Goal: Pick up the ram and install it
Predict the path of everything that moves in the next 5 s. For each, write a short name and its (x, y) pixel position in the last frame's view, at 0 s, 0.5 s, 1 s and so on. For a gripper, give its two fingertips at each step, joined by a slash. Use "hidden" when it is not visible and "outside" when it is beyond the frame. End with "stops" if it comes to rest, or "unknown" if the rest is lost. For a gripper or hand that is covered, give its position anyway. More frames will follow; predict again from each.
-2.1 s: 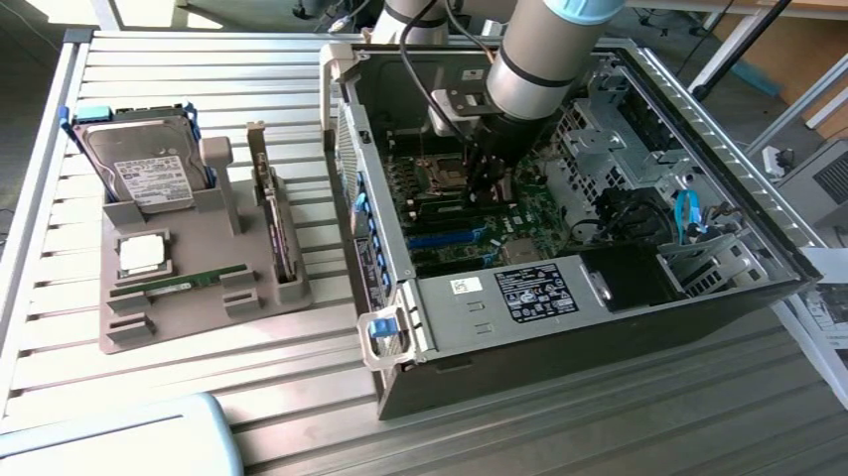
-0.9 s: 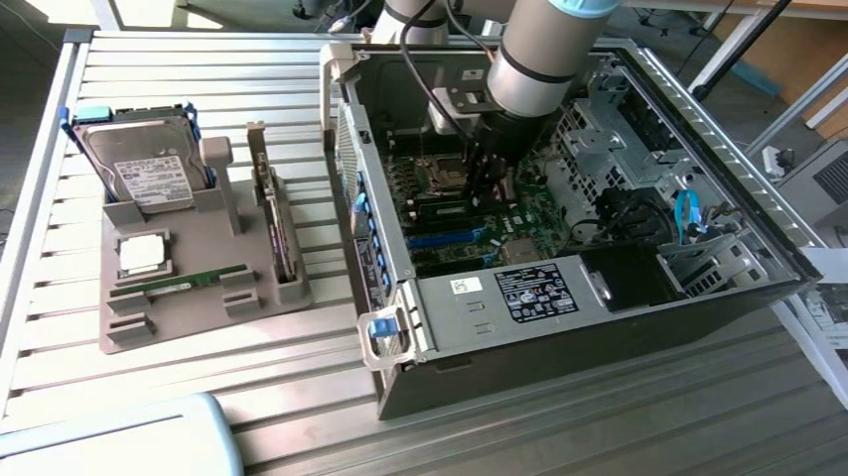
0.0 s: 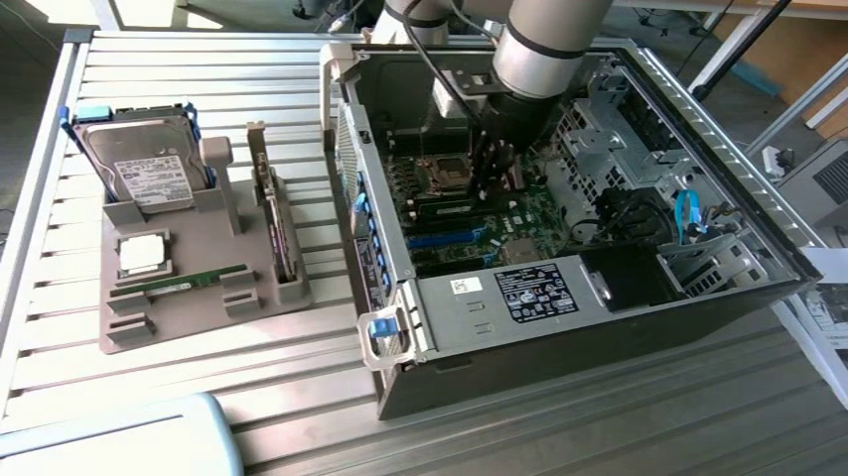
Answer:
black robot gripper: (478, 202)/(473, 184) (485, 197)/(480, 182) (492, 193)/(488, 181) (499, 192)/(496, 182) (506, 192)/(504, 183) (514, 191)/(512, 184) (520, 189)/(519, 184) (523, 182)/(521, 177) (521, 183)/(520, 178) (519, 186)/(518, 180) (517, 188)/(515, 183)

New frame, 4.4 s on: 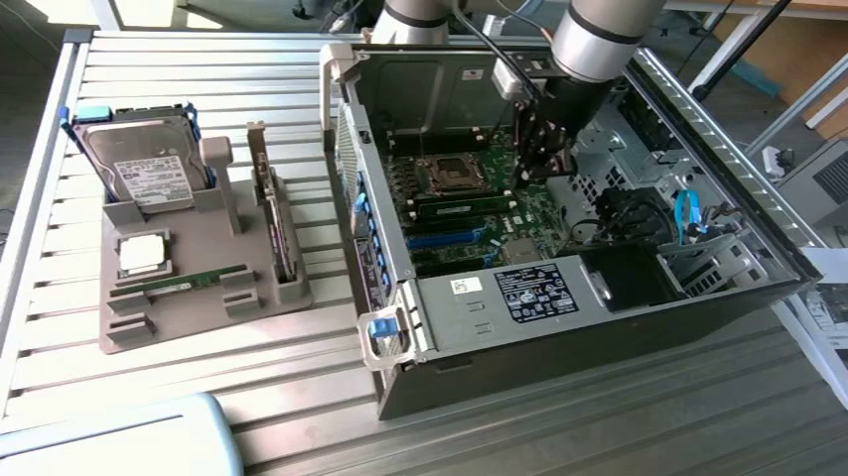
black robot gripper: (519, 185)/(518, 180) (517, 188)/(516, 183) (515, 191)/(513, 185) (512, 193)/(511, 188) (510, 196)/(508, 191) (505, 194)/(504, 189) (499, 189)/(498, 184) (493, 184)/(492, 178) (477, 186)/(476, 180) (462, 188)/(460, 182) (448, 190)/(446, 185)

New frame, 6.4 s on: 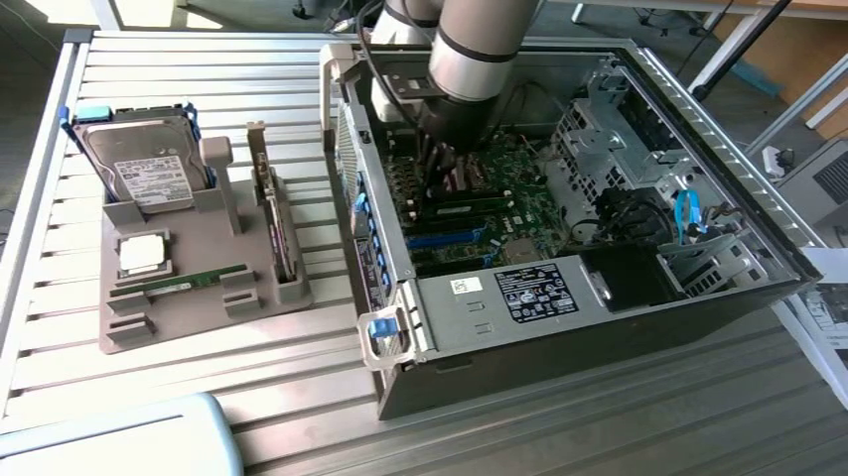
black robot gripper: (427, 205)/(425, 200) (434, 201)/(432, 196) (441, 198)/(439, 193) (448, 195)/(446, 189) (456, 191)/(455, 186) (472, 189)/(471, 184) (487, 188)/(486, 183) (499, 188)/(498, 182) (511, 188)/(510, 182) (523, 186)/(522, 181) (527, 184)/(525, 179)

